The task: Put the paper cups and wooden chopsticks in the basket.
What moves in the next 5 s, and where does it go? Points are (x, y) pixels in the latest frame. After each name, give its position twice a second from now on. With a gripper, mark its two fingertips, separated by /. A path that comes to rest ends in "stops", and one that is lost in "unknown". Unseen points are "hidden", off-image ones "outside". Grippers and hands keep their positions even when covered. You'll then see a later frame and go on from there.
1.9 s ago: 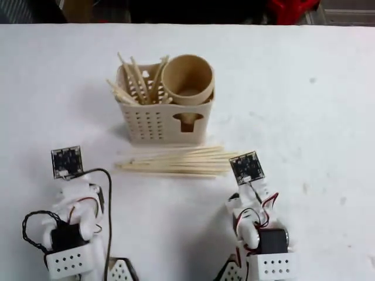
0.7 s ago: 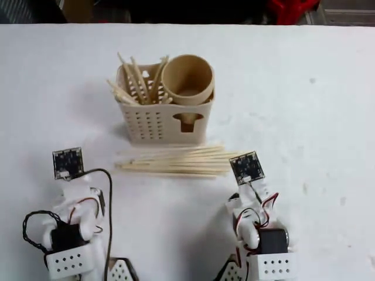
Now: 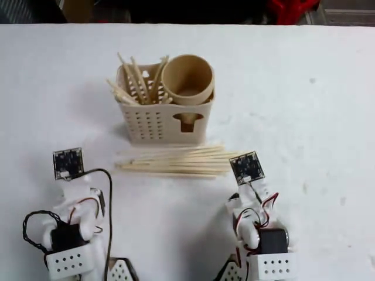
wooden chopstick: (166, 174) (166, 174) (166, 174) (166, 174) (166, 174) (166, 174) (170, 176) (177, 179) (178, 181) (179, 179) (185, 172)
left gripper: (86, 190)/(80, 190) (86, 190)/(80, 190) (92, 193)/(85, 191) (97, 195)/(90, 191) (97, 195)/(90, 191) (97, 195)/(90, 191) (97, 195)/(90, 192) (97, 195)/(90, 192) (86, 194)/(79, 192) (74, 193)/(67, 192) (76, 194)/(69, 192)
right gripper: (237, 195)/(243, 193) (237, 195)/(243, 193) (238, 185)/(252, 176) (235, 178)/(254, 163) (212, 180)/(225, 164) (190, 182)/(196, 165) (184, 183)/(186, 169) (188, 184)/(190, 176) (190, 185)/(192, 180) (191, 182)/(193, 178) (191, 174)/(193, 170)

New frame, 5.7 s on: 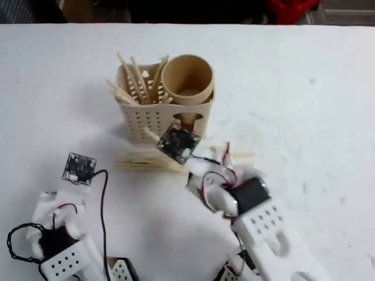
wooden chopstick: (194, 162) (163, 54) (140, 41) (147, 60) (157, 87) stops
wooden chopstick: (175, 170) (175, 170) (175, 170) (175, 170) (175, 170) (175, 170) (175, 170) (173, 170) (174, 167) (174, 164) (175, 158)
right gripper: (192, 163)/(195, 159) (159, 59)/(166, 56) (135, 31)/(142, 31) (140, 66)/(153, 63) (152, 115)/(168, 107) (175, 177)/(180, 160) (180, 193)/(184, 176) (174, 179)/(178, 167) (180, 175)/(182, 167) (185, 171)/(187, 167) (188, 166)/(190, 162)

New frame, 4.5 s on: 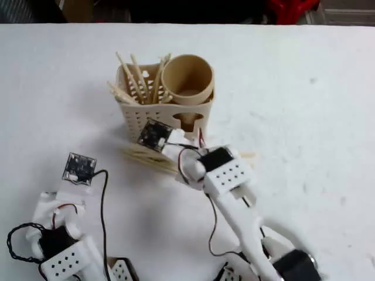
wooden chopstick: (174, 164) (175, 158) (176, 152) (203, 198) (211, 204) stops
right gripper: (185, 171)/(187, 167) (188, 166)/(190, 162) (190, 160)/(193, 157) (205, 201)/(207, 197) (219, 207)/(223, 193) (204, 205)/(209, 190) (187, 196)/(191, 183) (178, 188)/(182, 179) (182, 188)/(186, 181) (187, 197)/(193, 185) (190, 199)/(194, 189)

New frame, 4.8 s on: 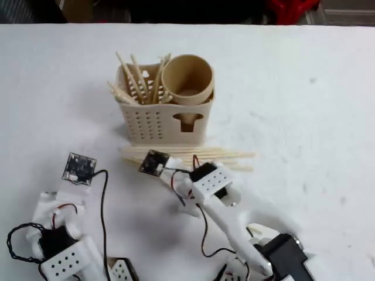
wooden chopstick: (171, 176) (176, 176) (178, 176) (178, 178) (179, 172) (184, 153) (199, 138) (214, 122) (210, 99) (182, 84) (154, 76)
right gripper: (187, 203)/(193, 190) (194, 193)/(196, 188) (194, 188)/(200, 176) (198, 204)/(205, 191) (205, 189)/(209, 182) (212, 164)/(216, 161) (213, 141)/(217, 138) (213, 119)/(218, 116) (197, 92)/(204, 89) (165, 72)/(173, 68) (137, 61)/(144, 58)

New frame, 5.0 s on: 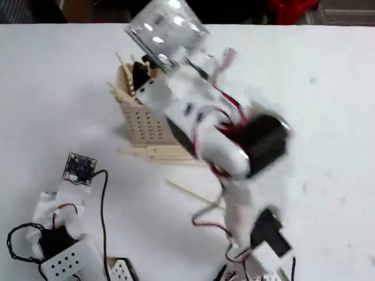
wooden chopstick: (213, 203) (213, 203) hidden hidden (212, 203) (208, 193) (169, 100) (141, 52) (135, 52) (140, 66) (145, 80)
wooden chopstick: (154, 76) (152, 90) (155, 93) (155, 93) (155, 93) (155, 93) hidden hidden hidden hidden (155, 93)
right gripper: (137, 61)/(144, 58) (138, 85)/(149, 77) (173, 180)/(179, 164) (178, 185)/(183, 175) (184, 190)/(187, 185) (183, 181)/(186, 177) (152, 82)/(158, 80) (123, 21)/(131, 19) (138, 37)/(148, 33) (183, 88)/(194, 81) (228, 139)/(241, 129)

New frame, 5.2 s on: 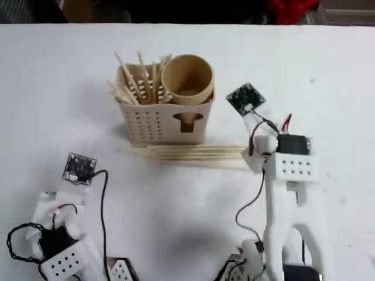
wooden chopstick: (202, 165) (200, 166) (199, 172) (199, 183) (199, 185) (199, 187) (199, 189) (201, 191) (199, 202) (186, 216) (183, 219)
wooden chopstick: (203, 157) (201, 160) (200, 168) (200, 181) (200, 182) (201, 185) (202, 187) (204, 187) (203, 189) (201, 194) (200, 196)
wooden chopstick: (175, 152) (173, 153) (171, 157) (171, 165) (171, 167) (171, 168) (171, 168) (171, 167) (171, 166) (171, 166) (170, 160)
beige perforated basket: (166, 105) (163, 106) (160, 107) stops
brown paper cup: (187, 84) (184, 84) (182, 85) stops
right gripper: (246, 160)/(260, 148) (235, 161)/(245, 152) (228, 170)/(235, 163) (224, 186)/(228, 181) (206, 193)/(212, 180) (192, 189)/(198, 176) (180, 183)/(184, 172) (179, 180)/(183, 170) (179, 183)/(185, 170) (179, 182)/(183, 172) (181, 170)/(184, 165)

